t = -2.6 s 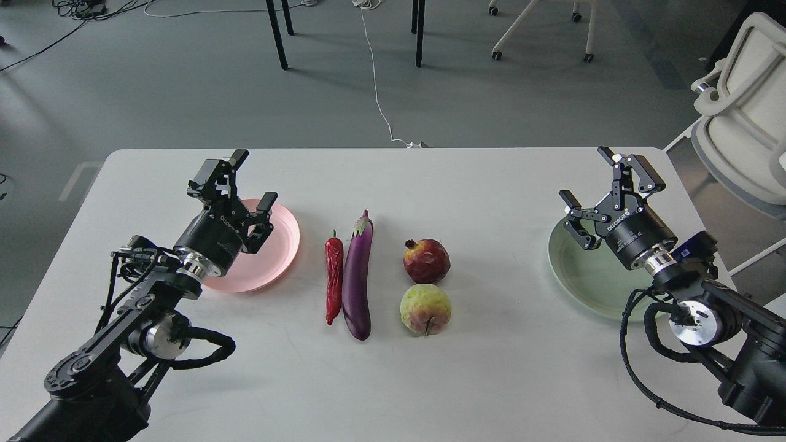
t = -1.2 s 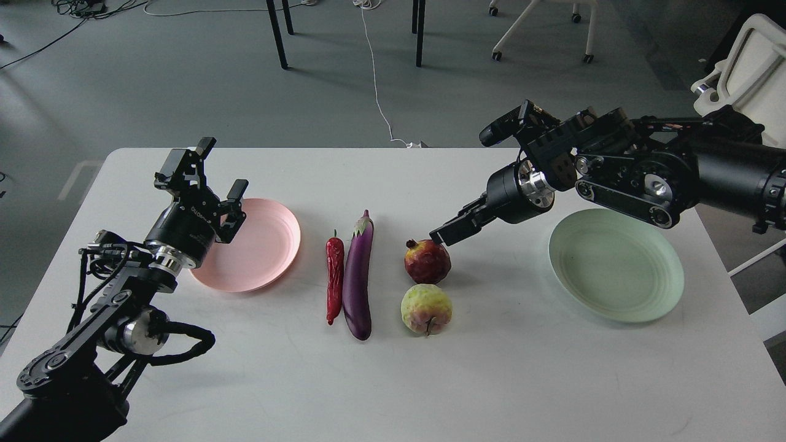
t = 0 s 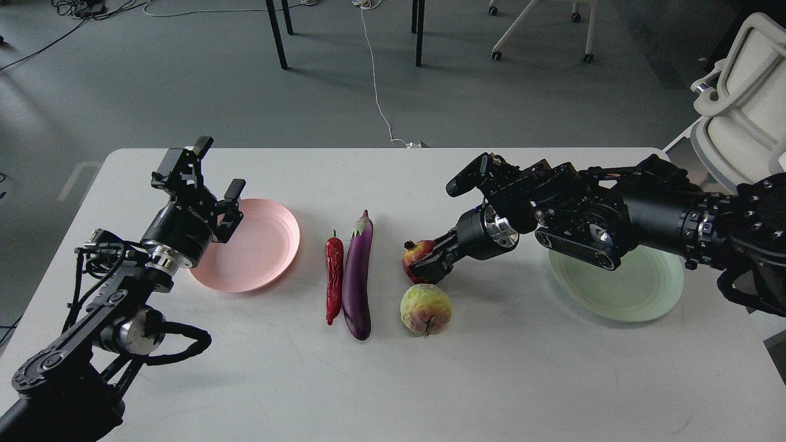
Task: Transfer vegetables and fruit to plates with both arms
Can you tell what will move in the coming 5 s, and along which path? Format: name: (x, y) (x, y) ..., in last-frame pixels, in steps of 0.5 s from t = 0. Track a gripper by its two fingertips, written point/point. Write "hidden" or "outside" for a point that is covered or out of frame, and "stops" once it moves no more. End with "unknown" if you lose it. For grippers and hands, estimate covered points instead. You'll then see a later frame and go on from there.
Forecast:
red pomegranate: (425, 260) (514, 238) (617, 216) (630, 224) (642, 230) stops
yellow-green peach: (425, 309) (425, 309) (425, 309) (425, 309) (425, 309) (425, 309) (429, 306) (463, 275) (497, 244) (603, 253) (647, 265)
robot's left gripper: (212, 141)/(245, 179) (210, 139)/(243, 178) (232, 141)/(264, 180) (229, 140)/(262, 179) (228, 139)/(260, 178) (222, 142)/(254, 181) (221, 141)/(253, 180) (209, 138)/(242, 177) stops
robot's right gripper: (418, 267)/(429, 255) (469, 215)/(482, 204) (620, 222)/(636, 212) (608, 238)/(642, 214) (538, 194)/(568, 165) (446, 289)/(467, 254) (424, 317)/(444, 283) (402, 314)/(412, 299) (453, 248)/(464, 235) (600, 241)/(617, 228) (608, 251)/(642, 229)

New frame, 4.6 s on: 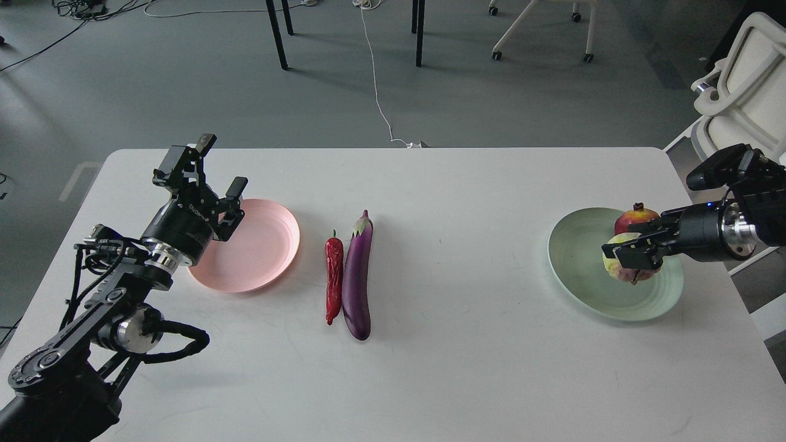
yellow-green peach: (630, 258) (648, 267) (651, 274) stops
purple eggplant: (356, 276) (356, 276) (356, 276) (356, 276) (356, 276) (356, 276) (356, 276) (367, 261) (331, 233) (278, 232) (272, 245)
red chili pepper: (334, 277) (334, 277) (334, 277) (334, 277) (334, 279) (334, 280) (334, 282) (311, 279) stops
robot's left gripper: (215, 139)/(247, 178) (211, 134)/(243, 174) (234, 114)/(261, 155) (391, 250)/(358, 226) (399, 245)/(360, 222) (383, 256)/(345, 237) (372, 253)/(359, 248) (389, 237)/(385, 236) (367, 184)/(363, 183) (316, 198)/(311, 197) (297, 208)/(293, 207)
robot's right gripper: (605, 251)/(624, 236) (596, 238)/(630, 217) (578, 97)/(569, 144) (654, 95)/(609, 142) (664, 99)/(619, 146) (662, 110)/(618, 156) (663, 110)/(619, 156) (663, 114)/(619, 159) (664, 114)/(620, 160) (664, 115)/(620, 160) (676, 108)/(631, 154)

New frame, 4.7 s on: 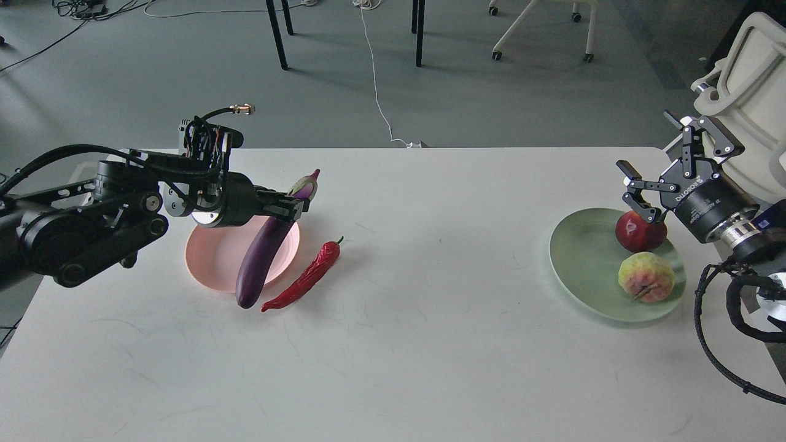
purple eggplant: (270, 241) (273, 249) (268, 264) (273, 264) (256, 258) (236, 255) (227, 245) (224, 241) stops
robot's left gripper: (302, 209)/(298, 208) (307, 219)/(303, 217) (298, 235)/(294, 234) (315, 240)/(311, 239) (289, 230)/(285, 228) (264, 226)/(259, 224) (253, 215)/(241, 213) (262, 205)/(231, 200) (312, 180)/(280, 167) (369, 270)/(340, 234) (347, 281)/(321, 248)
robot's right gripper: (666, 113)/(622, 159) (702, 97)/(654, 145) (716, 111)/(669, 158) (693, 119)/(647, 165) (680, 110)/(634, 157) (676, 106)/(629, 154) (675, 109)/(628, 157) (674, 108)/(626, 156) (680, 105)/(632, 153) stops

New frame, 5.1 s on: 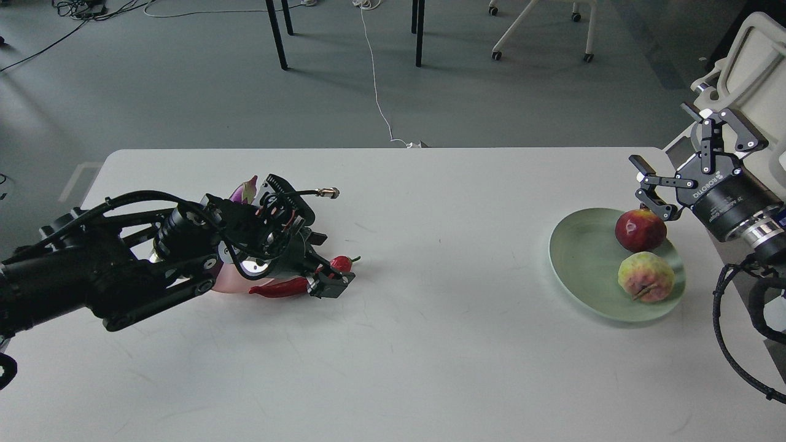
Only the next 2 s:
red chili pepper: (308, 279) (316, 280) (322, 268) (285, 238) (255, 250)
robot's left gripper: (348, 283)/(322, 250) (330, 287)/(324, 279) (343, 250)/(338, 247) (297, 225)/(281, 224) (305, 193)/(264, 201)

